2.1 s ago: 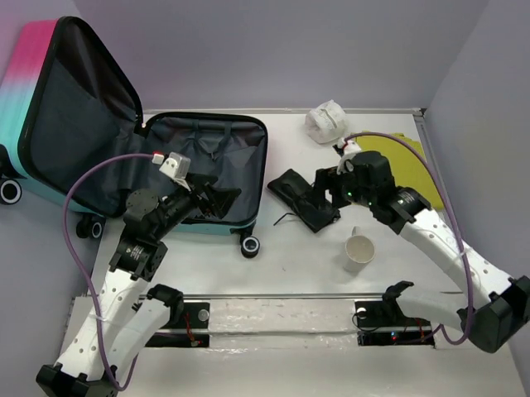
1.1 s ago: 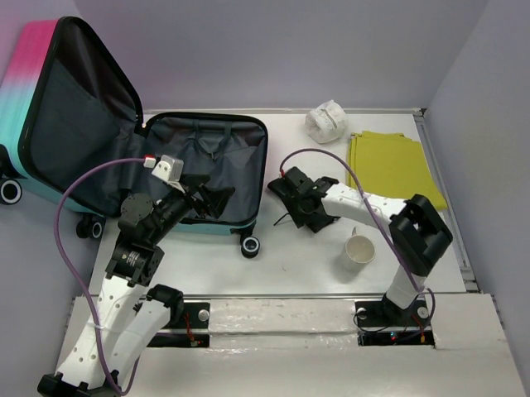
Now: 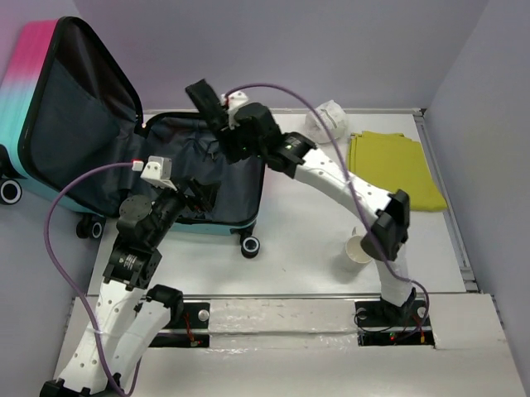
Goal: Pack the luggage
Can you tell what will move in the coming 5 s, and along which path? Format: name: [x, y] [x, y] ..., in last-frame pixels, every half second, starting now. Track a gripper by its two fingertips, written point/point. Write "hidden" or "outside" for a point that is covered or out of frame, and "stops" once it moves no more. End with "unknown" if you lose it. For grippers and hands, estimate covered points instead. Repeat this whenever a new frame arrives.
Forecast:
black pouch: [215, 118] [179, 168] [171, 178] stops
white wrapped toilet paper roll: [326, 122] [326, 122] [326, 122] [324, 122] [318, 119] [294, 120] [230, 170] [238, 152] stops
white mug: [359, 251] [359, 251] [359, 251] [359, 251] [359, 251] [359, 251] [359, 251] [359, 251] [359, 251] [356, 248] [344, 232]
robot's right gripper: [225, 146]/[243, 136] [297, 118]/[320, 115] [324, 115]/[345, 113] [338, 112]/[354, 119] [332, 120]/[332, 120] [311, 95]/[311, 95] [251, 140]/[267, 138] [336, 191]/[354, 194] [365, 231]/[384, 237] [362, 249]/[380, 253] [355, 237]/[357, 238]

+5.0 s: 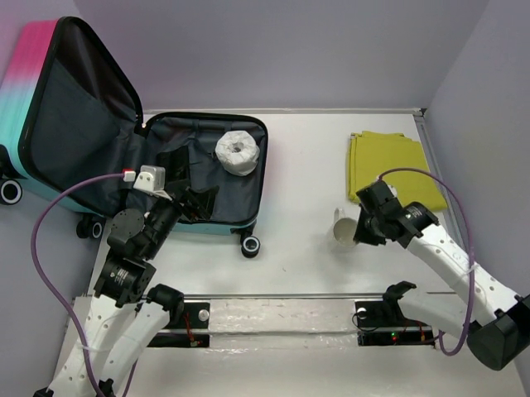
white mug: [344, 232] [247, 156] [214, 163] [205, 174] [200, 180] stops
folded yellow cloth: [393, 170] [393, 170] [393, 170] [393, 170] [393, 170] [393, 170] [388, 168] [359, 165] [336, 195] [343, 196] [360, 197]
robot's left gripper: [191, 179]/[218, 185] [170, 180]/[198, 174] [153, 183]/[181, 170] [155, 183]/[183, 170] [166, 180]/[194, 172] [176, 179]/[204, 176] [185, 179]/[213, 179] [217, 180]/[241, 185] [273, 191]/[296, 199] [289, 193]/[314, 198] [298, 191]/[324, 194]
robot's right gripper: [355, 237]/[357, 237] [259, 155]/[261, 155] [215, 156]/[216, 156] [206, 172]/[224, 160] [318, 143]/[320, 144] [418, 191]/[427, 213] [411, 189]/[415, 207] [368, 189]/[369, 190] [367, 206]/[380, 222] [372, 212]/[375, 217] [399, 211]/[399, 212]

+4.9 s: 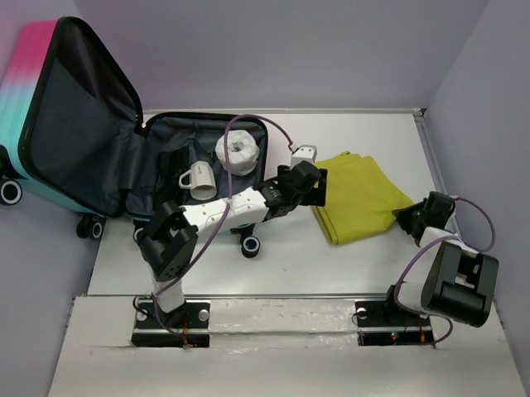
folded yellow cloth: [359, 198] [361, 195] [360, 193] [359, 191] [359, 187] [337, 153] [216, 111] [181, 162] stops
robot's left gripper: [296, 191]/[322, 194] [300, 189]/[324, 188] [312, 181]/[330, 179] [322, 174]/[322, 174] [325, 165]/[326, 165] [309, 124]/[309, 124] [164, 91]/[166, 90] [145, 110]/[170, 96] [96, 165]/[123, 145] [67, 222]/[86, 200] [55, 213]/[63, 203]
robot's right gripper: [395, 211]/[396, 212] [397, 212]/[397, 213] [394, 210]/[394, 211] [393, 206]/[393, 207] [390, 193]/[390, 193] [363, 153]/[364, 153] [245, 134]/[246, 135] [203, 180]/[223, 178] [239, 167]/[239, 167] [279, 205]/[284, 202] [275, 203]/[288, 197]

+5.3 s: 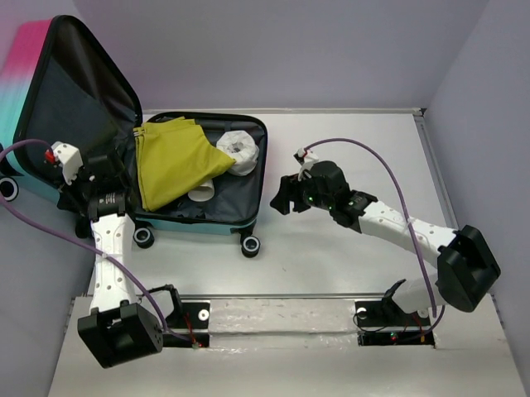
pink and teal suitcase: [128, 140] [129, 140] [129, 141] [129, 140] [130, 138] [151, 142] [186, 157] [208, 166] [228, 169] [233, 169] [245, 168]
robot's left gripper: [58, 205]/[59, 204] [58, 199]/[77, 177] [65, 199]/[89, 171] [57, 201]/[74, 177] [60, 184]/[60, 184] [102, 171]/[102, 171] [204, 174]/[233, 179] [188, 119]/[225, 118] [123, 148]/[147, 130] [123, 168]/[144, 149] [143, 188]/[163, 171]
robot's right gripper: [270, 203]/[286, 197] [268, 189]/[285, 185] [267, 191]/[284, 186] [266, 193]/[282, 188] [261, 184]/[277, 181] [261, 177]/[263, 177] [263, 178]/[263, 178] [280, 180]/[280, 180] [311, 180]/[314, 180] [338, 162]/[338, 162] [302, 164]/[302, 164]

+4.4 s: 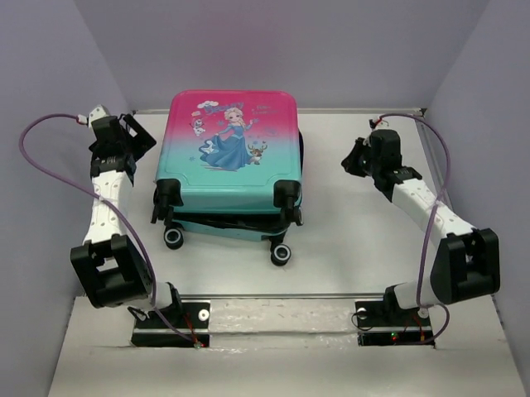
pink and teal suitcase: [230, 170] [243, 168] [255, 167] [265, 172] [266, 175] [266, 175] [268, 174] [269, 171] stops
robot's left gripper: [126, 158]/[148, 140] [142, 188]/[161, 172] [158, 200]/[178, 184] [172, 192]/[199, 179] [168, 106]/[193, 91] [177, 119]/[197, 106] [186, 163]/[204, 148] [189, 210]/[210, 196] [190, 192]/[212, 180] [192, 164]/[215, 152] [167, 112]/[189, 98]
robot's right gripper: [343, 162]/[343, 162] [306, 164]/[306, 164] [304, 148]/[304, 148] [299, 104]/[317, 107] [345, 130]/[345, 130] [352, 204]/[352, 204] [331, 185]/[331, 185] [302, 121]/[309, 123] [283, 93]/[294, 94] [334, 186]/[334, 186] [345, 207]/[345, 207]

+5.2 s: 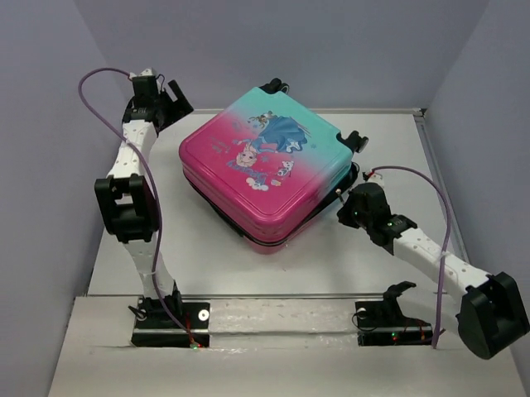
pink and teal suitcase: [268, 167] [266, 168] [253, 164] [250, 164] [250, 164] [250, 161] [253, 158] [256, 154] [258, 151] stops
robot's left gripper: [172, 122]/[193, 109] [179, 164]/[198, 149] [166, 132]/[188, 116] [239, 194]/[256, 196] [268, 242]/[284, 246] [251, 223]/[268, 224] [252, 223]/[269, 224] [259, 217]/[277, 219] [272, 212]/[292, 214] [161, 144]/[190, 133] [183, 151]/[207, 143]
robot's right gripper: [339, 212]/[339, 212] [326, 197]/[326, 197] [321, 166]/[332, 168] [333, 194]/[333, 194] [316, 221]/[323, 219] [307, 219]/[314, 214] [308, 216]/[308, 216] [301, 238]/[301, 238] [284, 228]/[284, 228] [284, 226]/[284, 226] [279, 225]/[279, 225]

